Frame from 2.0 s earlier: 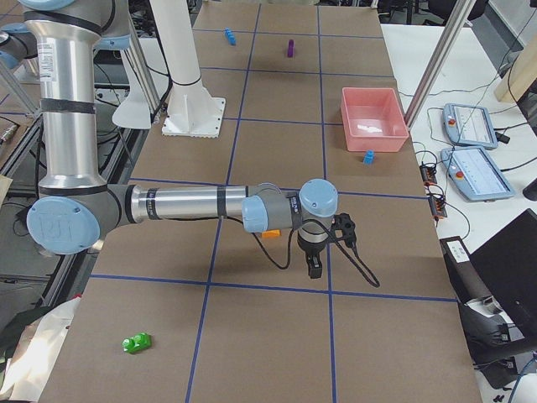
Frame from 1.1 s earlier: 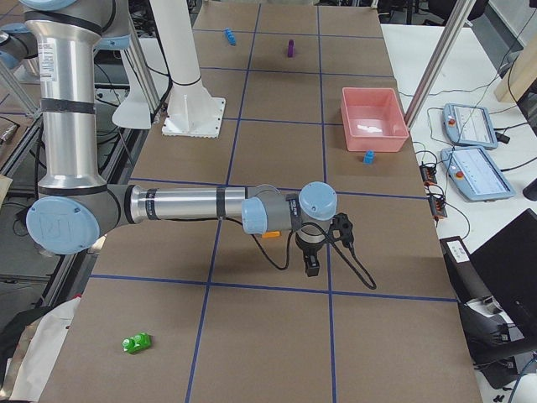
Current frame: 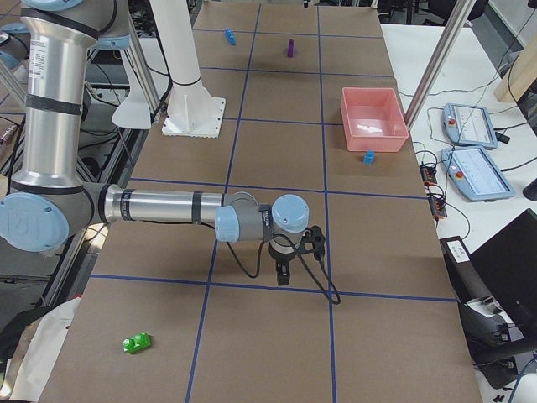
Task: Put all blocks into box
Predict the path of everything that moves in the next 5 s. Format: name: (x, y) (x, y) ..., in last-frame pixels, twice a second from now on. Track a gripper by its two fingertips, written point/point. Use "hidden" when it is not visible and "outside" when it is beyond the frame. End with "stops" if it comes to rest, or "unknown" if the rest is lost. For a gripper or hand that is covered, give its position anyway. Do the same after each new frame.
green block: (137, 343) (137, 343) (137, 343) (137, 343) (137, 343) (137, 343) (169, 327) (223, 299) (269, 262) (297, 231) (320, 204)
robot's left gripper: (308, 5)/(305, 11) (309, 8)/(306, 14) (310, 9)/(307, 14) (310, 9)/(307, 15) (309, 10)/(306, 16) (301, 19)/(297, 24) (289, 28)/(283, 33) (274, 30)/(265, 34) (259, 31)/(247, 35) (248, 31)/(235, 33) (239, 36)/(226, 39)
robot's right gripper: (279, 251)/(282, 279) (227, 280)/(230, 309) (183, 298)/(187, 327) (156, 315)/(159, 345) (145, 320)/(146, 350) (137, 327)/(137, 350) (152, 329)/(152, 340) (229, 288)/(229, 299) (284, 249)/(283, 259) (308, 219)/(308, 228) (322, 198)/(322, 207)

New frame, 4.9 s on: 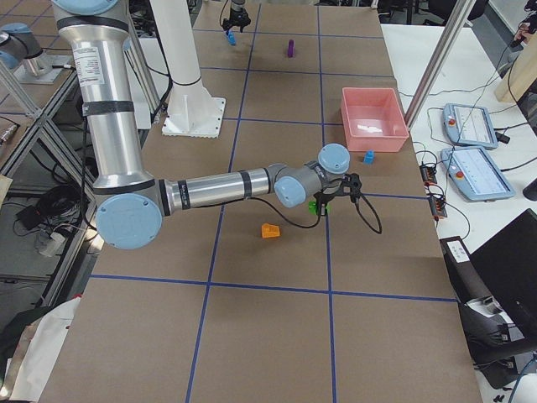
green block: (318, 207) (326, 194) (340, 169) (358, 139) (376, 109) (363, 126) (360, 131) (358, 133) stops
long blue block: (230, 36) (230, 36) (233, 37) (239, 39) (245, 41) (291, 52) (329, 66) (364, 80) (366, 96) (366, 106) (366, 106)
robot's left gripper: (240, 36)/(227, 38) (236, 37)/(224, 39) (232, 39)/(225, 41) (233, 39)/(229, 40) (253, 46)/(249, 48) (299, 54)/(296, 56) (345, 61)/(343, 64) (367, 76)/(367, 78) (374, 79)/(374, 84) (377, 68)/(377, 77) (373, 55)/(373, 62)
robot's right gripper: (320, 202)/(320, 211) (327, 188)/(328, 197) (349, 156)/(349, 164) (373, 116)/(371, 123) (378, 104)/(375, 110) (372, 103)/(367, 113) (372, 98)/(365, 114) (368, 130)/(363, 150) (332, 190)/(329, 212) (296, 220)/(293, 243) (281, 217)/(279, 240)

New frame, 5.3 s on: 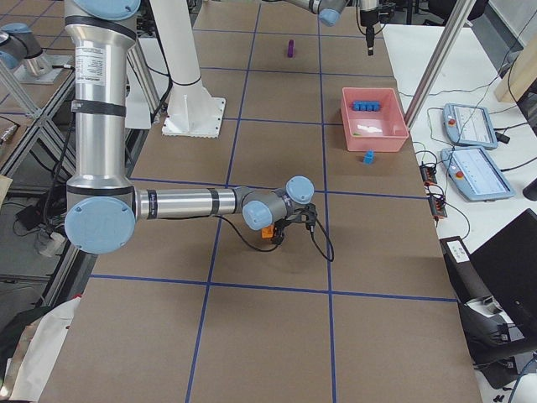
orange block: (270, 231) (276, 221) (300, 193) (345, 145) (366, 122) (374, 111) (363, 119) hidden hidden hidden hidden
purple block: (290, 48) (290, 48) (290, 48) (290, 48) (290, 48) (290, 48) (290, 48) (304, 47) (322, 46) (340, 47) (368, 69)
robot's left gripper: (370, 50)/(370, 56) (358, 40)/(352, 47) (334, 35)/(323, 41) (318, 32)/(305, 36) (308, 40)/(294, 43) (298, 46)/(284, 47) (298, 48)/(285, 49) (295, 49)/(287, 50) (308, 49)/(303, 50) (337, 45)/(333, 49) (363, 68)/(362, 71)
robot's right gripper: (274, 218)/(273, 240) (267, 224)/(267, 236) (291, 192)/(290, 200) (350, 132)/(349, 138) (376, 109)/(373, 114) (374, 104)/(371, 112) (379, 97)/(373, 113) (394, 113)/(389, 130) (385, 150)/(382, 167) (377, 152)/(375, 169) (374, 149)/(372, 166)

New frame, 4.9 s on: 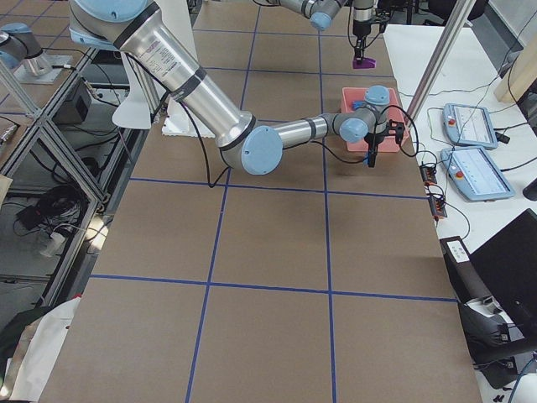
purple block: (364, 63) (372, 76) hidden hidden hidden hidden hidden hidden hidden hidden hidden
small blue block: (368, 157) (368, 157) (368, 157) (368, 158) (367, 158) (366, 159) (366, 159) (366, 159) (366, 159) (376, 151) (385, 139)
robot's left gripper: (359, 62)/(358, 65) (369, 84)/(368, 88) (370, 92)/(369, 97) (371, 88)/(368, 99) (371, 88)/(368, 99) (371, 87)/(368, 99) (371, 87)/(368, 99) (371, 87)/(368, 99) (375, 82)/(372, 93) (377, 58)/(373, 67) (358, 37)/(353, 46)
robot's right gripper: (374, 150)/(372, 167) (375, 148)/(373, 164) (373, 150)/(372, 165) (374, 150)/(371, 165) (375, 152)/(372, 168) (373, 154)/(371, 169) (371, 151)/(369, 166) (370, 149)/(367, 164) (368, 156)/(366, 163) (377, 150)/(376, 156) (390, 125)/(389, 131)

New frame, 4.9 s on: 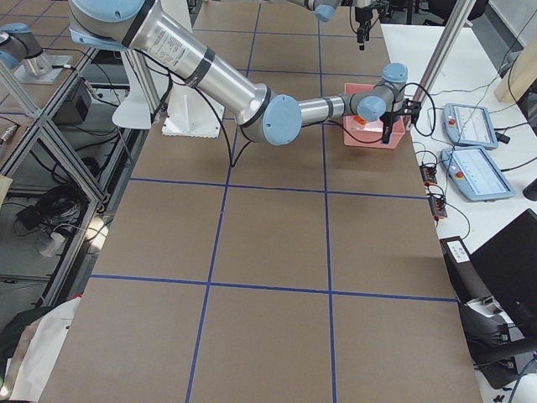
robot's left gripper: (363, 41)/(358, 49) (353, 31)/(347, 40) (336, 19)/(331, 27) (322, 5)/(316, 11) outside/(305, 5) outside/(303, 5) outside/(303, 5) outside outside stops
robot's right gripper: (388, 132)/(387, 138) (383, 113)/(381, 119) (376, 106)/(371, 122) (364, 125)/(360, 145) (317, 173)/(316, 197) (289, 206)/(291, 232) (287, 217)/(289, 243) (288, 221)/(290, 247) stops

